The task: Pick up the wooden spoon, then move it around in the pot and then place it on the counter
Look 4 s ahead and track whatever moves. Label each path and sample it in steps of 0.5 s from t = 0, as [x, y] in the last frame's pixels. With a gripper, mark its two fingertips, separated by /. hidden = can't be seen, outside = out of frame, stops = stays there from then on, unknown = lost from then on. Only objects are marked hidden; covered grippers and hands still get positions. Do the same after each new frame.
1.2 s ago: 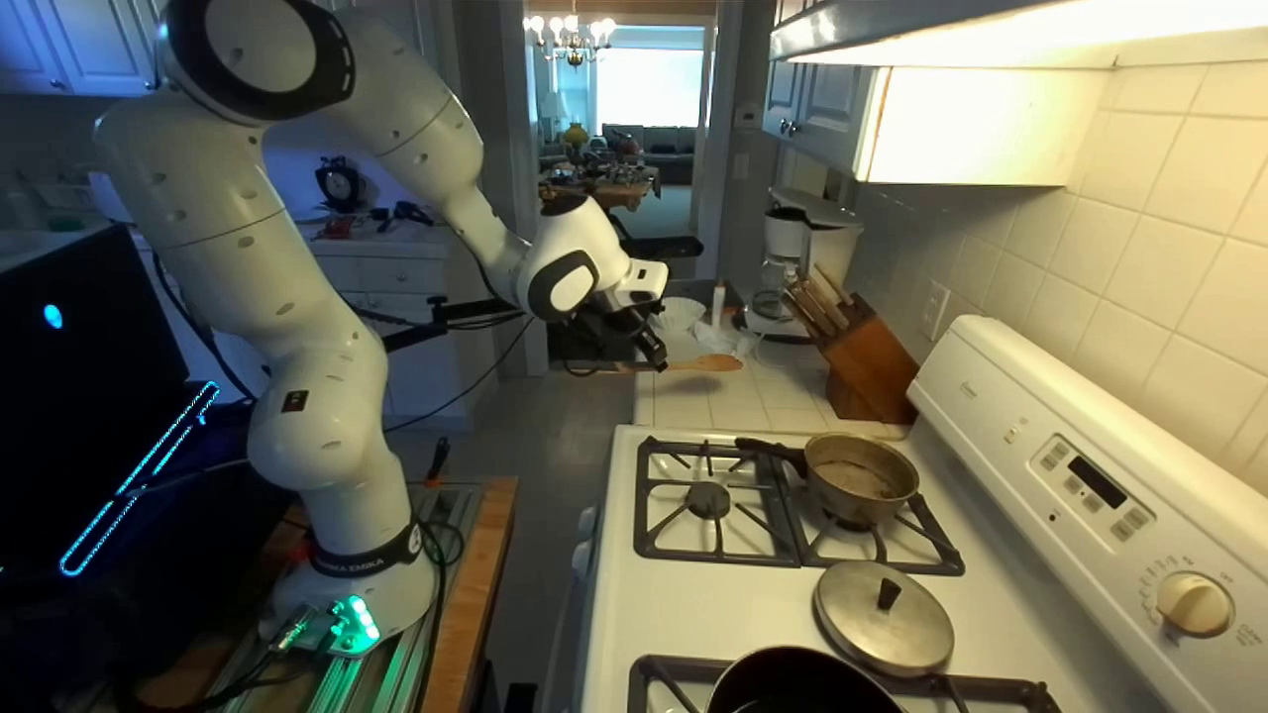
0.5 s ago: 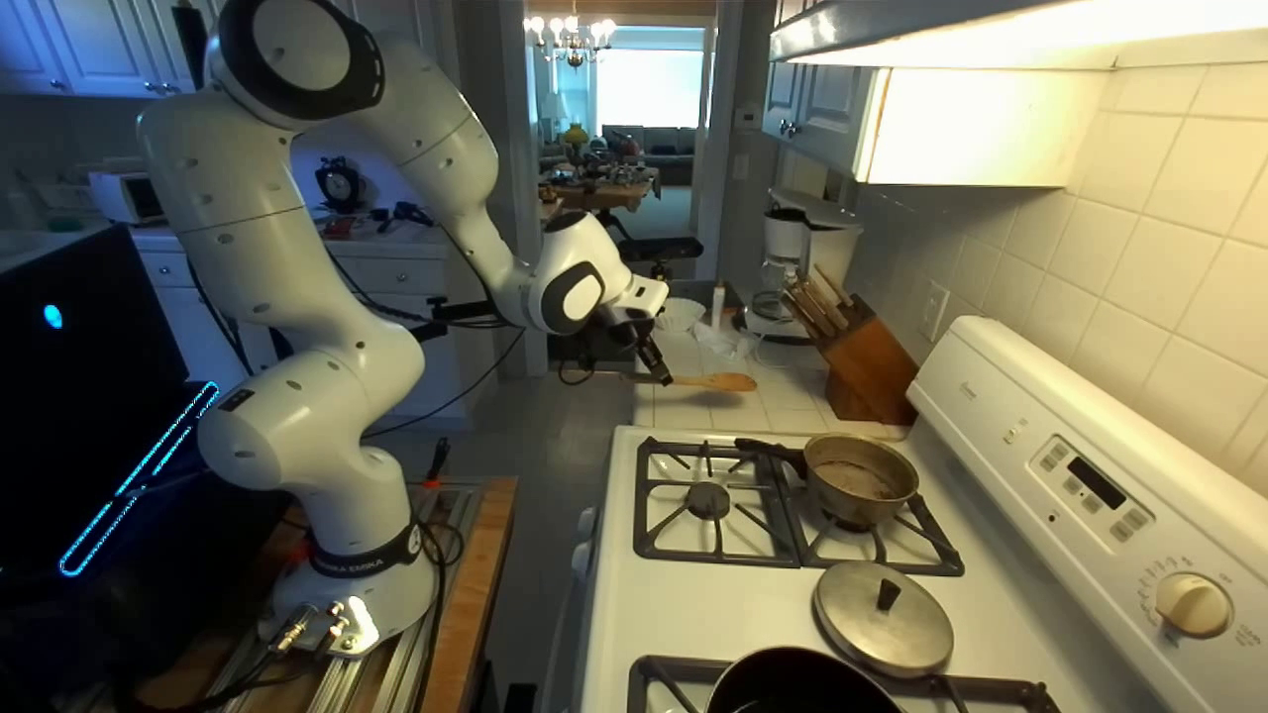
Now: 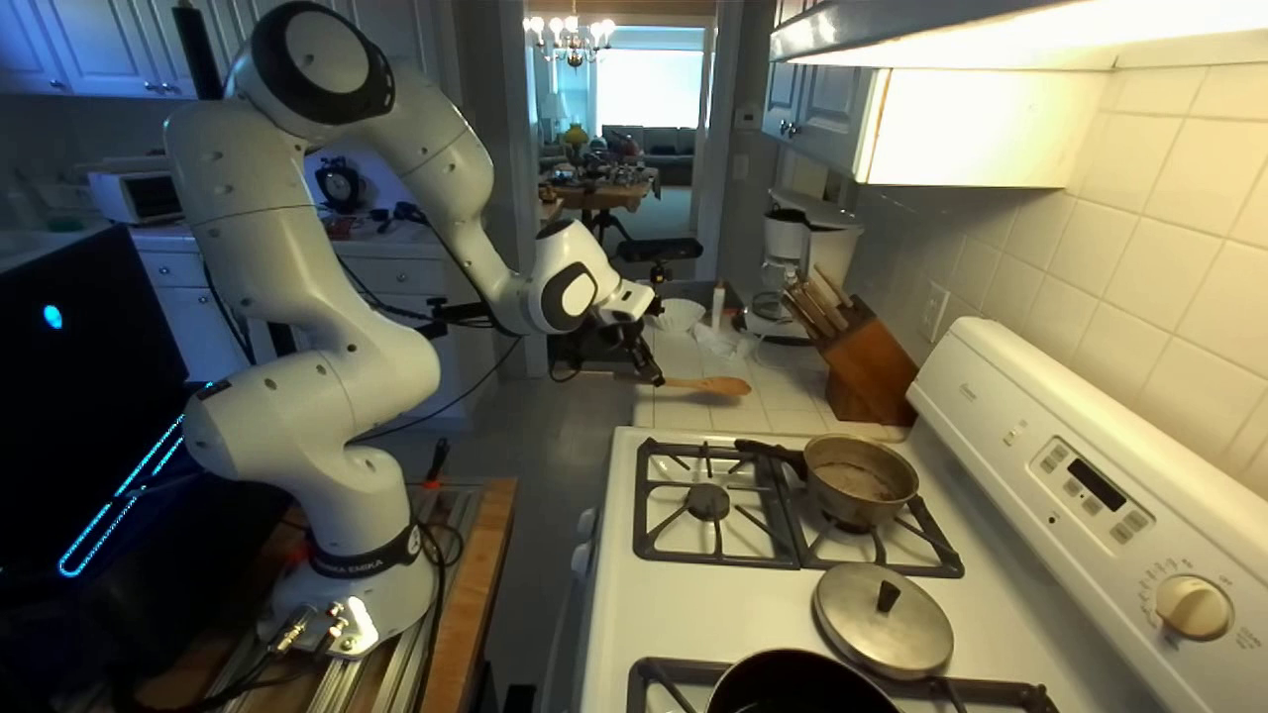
wooden spoon: [697, 384] [698, 385] [713, 390] [715, 403] stops
gripper: [660, 382]/[657, 374] [660, 382]/[658, 375] [675, 388]/[673, 380] [675, 398]/[672, 391] [672, 401]/[669, 393] [687, 403]/[682, 390] [711, 407]/[700, 381] [722, 409]/[709, 383] [718, 422]/[707, 394]

